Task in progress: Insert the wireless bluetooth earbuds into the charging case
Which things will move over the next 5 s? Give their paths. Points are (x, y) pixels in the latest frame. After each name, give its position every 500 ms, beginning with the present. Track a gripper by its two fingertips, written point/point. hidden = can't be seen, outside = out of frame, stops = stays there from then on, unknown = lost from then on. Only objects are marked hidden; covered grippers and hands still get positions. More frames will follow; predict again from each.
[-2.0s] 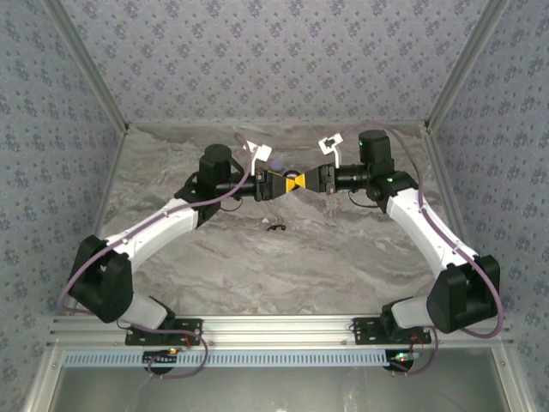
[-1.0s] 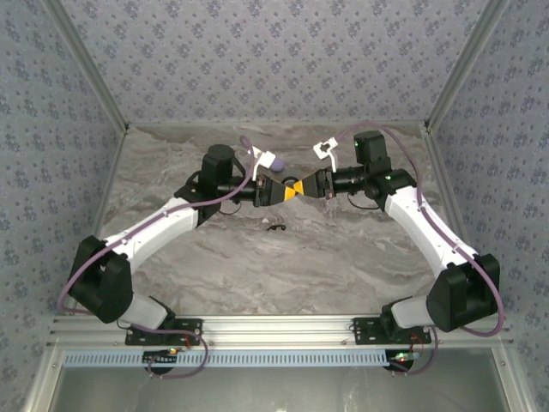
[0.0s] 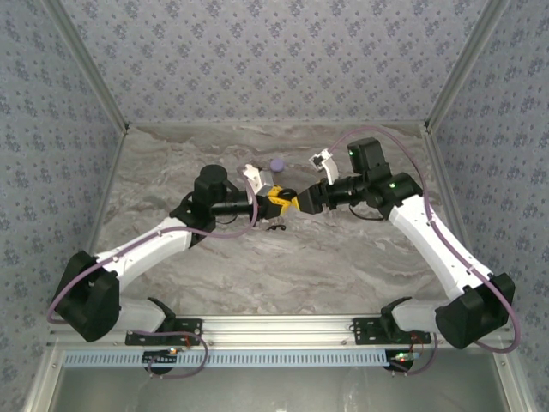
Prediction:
robot's left gripper: (288, 197)/(289, 202) (288, 199)/(289, 204) (289, 204)/(291, 209) (287, 200)/(289, 206) (286, 203)/(288, 208) (283, 202)/(284, 208) (279, 205)/(280, 210) stops
robot's right gripper: (293, 202)/(303, 196) (293, 201)/(304, 195) (297, 194)/(310, 189) (311, 185)/(326, 182) (311, 200)/(326, 198) (301, 209)/(313, 209) (279, 214)/(288, 214) (280, 226)/(289, 224) (285, 228)/(293, 226) (295, 223)/(303, 221) (286, 221)/(296, 219)

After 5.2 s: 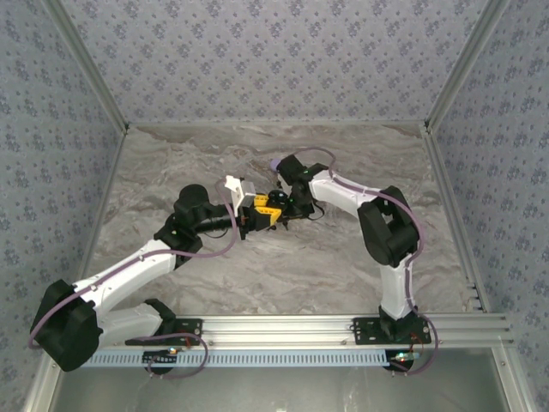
black earbud: (286, 225) (286, 225) (286, 225) (286, 225) (287, 225) (298, 226) (299, 226) (299, 226) (303, 223) (307, 212) (301, 193)
robot's right gripper: (281, 220)/(291, 218) (280, 221)/(290, 220) (281, 224)/(290, 223) (282, 225)/(290, 224) (284, 224)/(290, 223) (295, 225)/(300, 223) (295, 226)/(302, 223) (295, 225)/(302, 223) (299, 225)/(304, 224) (303, 208)/(308, 208) (300, 190)/(305, 190)

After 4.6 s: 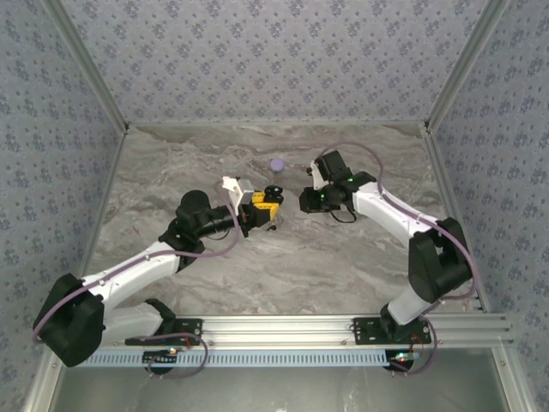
black charging case: (274, 195) (271, 191) (271, 189) (270, 187) (270, 186) (270, 185) (269, 184) stops
black earbud: (306, 209) (300, 189) (289, 181) (280, 176) (275, 178) (271, 180) (269, 180) stops
robot's left gripper: (275, 200)/(277, 205) (273, 196)/(275, 200) (272, 192)/(275, 197) (273, 193)/(276, 197) (272, 191)/(275, 195) (272, 190)/(275, 194) (271, 189)/(274, 193) stops
robot's right gripper: (303, 205)/(308, 205) (299, 187)/(304, 187) (291, 173)/(296, 173) (280, 171)/(284, 171) (275, 173)/(280, 172) (271, 175)/(276, 175) (269, 176)/(274, 175) (269, 174)/(273, 174) (268, 175)/(273, 174) (268, 178)/(274, 177) (270, 181)/(281, 180)

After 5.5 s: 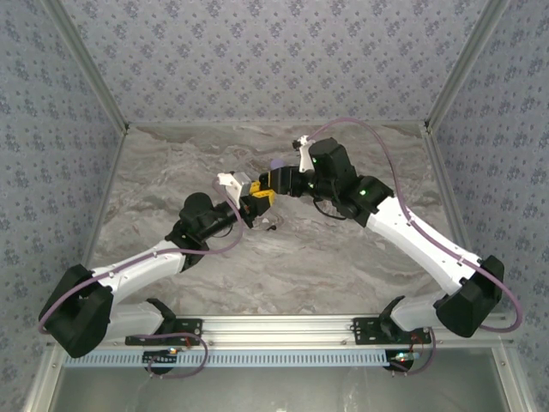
robot's right gripper: (271, 177)/(284, 176) (269, 179)/(283, 178) (271, 176)/(282, 175) (275, 177)/(281, 176) (275, 179)/(283, 178) (274, 183)/(280, 182) (281, 178)/(295, 176) (310, 189)/(325, 189) (283, 219)/(295, 219) (266, 221)/(276, 220) (269, 227)/(278, 226)

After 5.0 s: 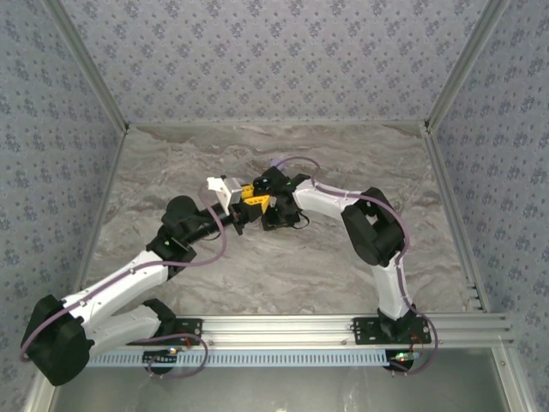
black earbud: (272, 227) (277, 228) (285, 229) (291, 229) stops
robot's right gripper: (269, 227)/(278, 226) (278, 226)/(286, 224) (288, 227)/(296, 224) (292, 226)/(300, 223) (300, 229)/(301, 228) (298, 228)/(300, 227) (293, 223)/(295, 222) (286, 221)/(297, 219) (286, 226)/(297, 224) stops

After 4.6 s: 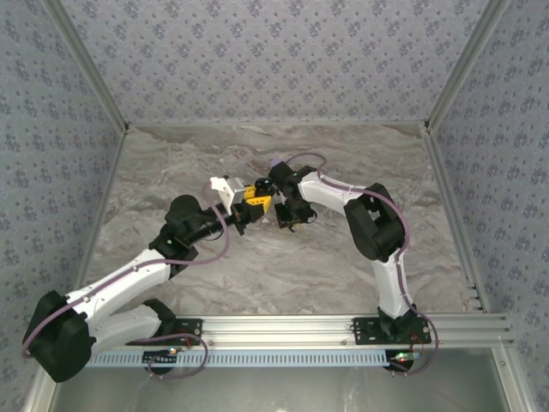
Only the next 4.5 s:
black charging case: (264, 187) (264, 187) (264, 188) (265, 188) (265, 185) (263, 180) (263, 178) (262, 176) stops
black earbud: (268, 190) (268, 190) (268, 190) (268, 191) (268, 188) (267, 183) (266, 181) (266, 179) stops
black earbud: (291, 227) (291, 227) (291, 227) (296, 227) (299, 218) (296, 198) (291, 179) (283, 163) (271, 165) (264, 168)
robot's left gripper: (266, 193)/(269, 197) (266, 193)/(269, 197) (266, 193)/(269, 197) (266, 193)/(269, 198) (266, 191)/(270, 195) (264, 184)/(267, 188) (263, 182)/(267, 186) (264, 182)/(268, 186) (266, 181)/(270, 184) (268, 178)/(271, 182)
robot's right gripper: (286, 225)/(294, 224) (287, 226)/(294, 224) (287, 227)/(292, 225) (290, 225)/(295, 224) (300, 218)/(304, 219) (295, 190)/(298, 191) (293, 169)/(296, 170) (283, 156)/(286, 156) (269, 160)/(273, 159) (264, 162)/(267, 162)

